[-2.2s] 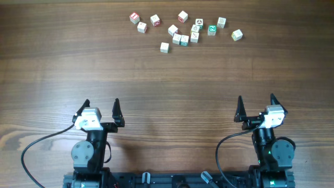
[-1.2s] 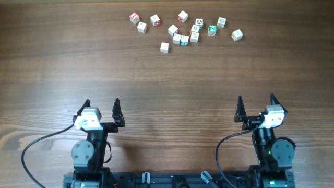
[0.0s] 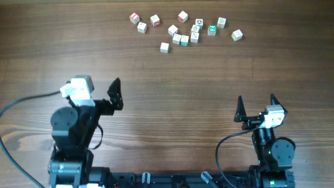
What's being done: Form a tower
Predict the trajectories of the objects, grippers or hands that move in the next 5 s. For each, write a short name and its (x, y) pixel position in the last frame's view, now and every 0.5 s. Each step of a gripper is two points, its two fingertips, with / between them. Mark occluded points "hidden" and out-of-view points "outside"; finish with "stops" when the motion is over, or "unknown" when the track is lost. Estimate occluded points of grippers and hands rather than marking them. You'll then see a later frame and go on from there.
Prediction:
robot's left gripper: (89, 80)/(118, 80) (91, 73)/(120, 74) (90, 66)/(119, 67) (91, 42)/(120, 41) (119, 34)/(146, 37) (138, 11)/(165, 14) (144, 6)/(170, 9) (153, 22)/(172, 24) (161, 46)/(176, 49) (164, 47)/(169, 49) (170, 64)/(176, 66)

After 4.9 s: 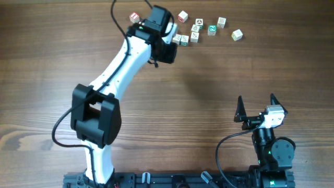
robot's left gripper: (167, 55)/(173, 57) (169, 72)/(175, 73) (167, 71)/(173, 73) (164, 73)/(169, 75) (168, 75)/(173, 76) (162, 76)/(185, 77) (167, 71)/(183, 72) (163, 73)/(186, 72) (105, 83)/(133, 77) (94, 118)/(122, 111) (94, 119)/(122, 111)
robot's right gripper: (241, 97)/(270, 94) (241, 97)/(270, 94) (241, 97)/(270, 94) (241, 97)/(270, 94) (241, 97)/(270, 94) (241, 97)/(270, 94) (241, 97)/(270, 94) (241, 97)/(270, 94) (242, 95)/(274, 91) (229, 71)/(252, 71) (210, 50)/(227, 61)

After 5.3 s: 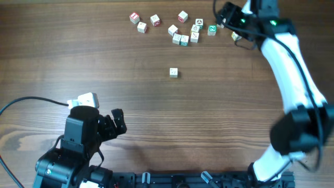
white letter Z block: (195, 37) hidden hidden hidden hidden hidden hidden hidden hidden hidden (190, 69)
robot's right gripper: (216, 14)/(237, 25) (190, 28)/(205, 33) (193, 35)/(200, 37) (193, 31)/(200, 32) (171, 67)/(177, 67) (172, 64)/(178, 64) (172, 67)/(178, 67) (172, 58)/(178, 58) (186, 68)/(194, 69) (181, 25)/(205, 29) (183, 32)/(199, 36)

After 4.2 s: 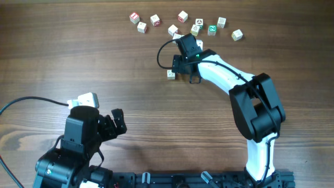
robot's right gripper: (178, 65)/(200, 67) (184, 22)/(205, 26) (181, 36)/(195, 38) (189, 43)/(197, 43) (202, 40)/(209, 41) (186, 65)/(192, 67) (188, 65)/(194, 66) (183, 66)/(197, 68) (181, 63)/(203, 67) (187, 67)/(194, 68) (179, 68)/(201, 70)

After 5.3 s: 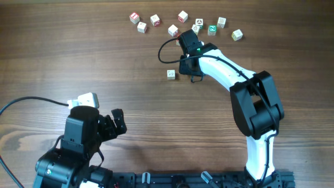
robot's right gripper: (186, 68)/(194, 69) (187, 66)/(193, 67) (188, 66)/(195, 66) (187, 63)/(193, 64) (180, 56)/(187, 57) (174, 54)/(181, 55) (166, 64)/(172, 64) (168, 68)/(174, 68) (167, 71)/(174, 71) stops

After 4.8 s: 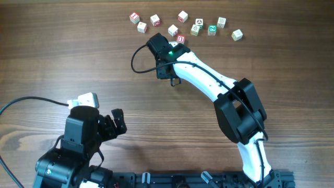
robot's right gripper: (167, 72)/(174, 71) (164, 72)/(177, 71) (169, 74)/(175, 74) (169, 74)/(176, 74) (162, 72)/(185, 73) (166, 56)/(194, 59) (182, 64)/(212, 69) (195, 46)/(227, 57) (192, 45)/(222, 57) stops

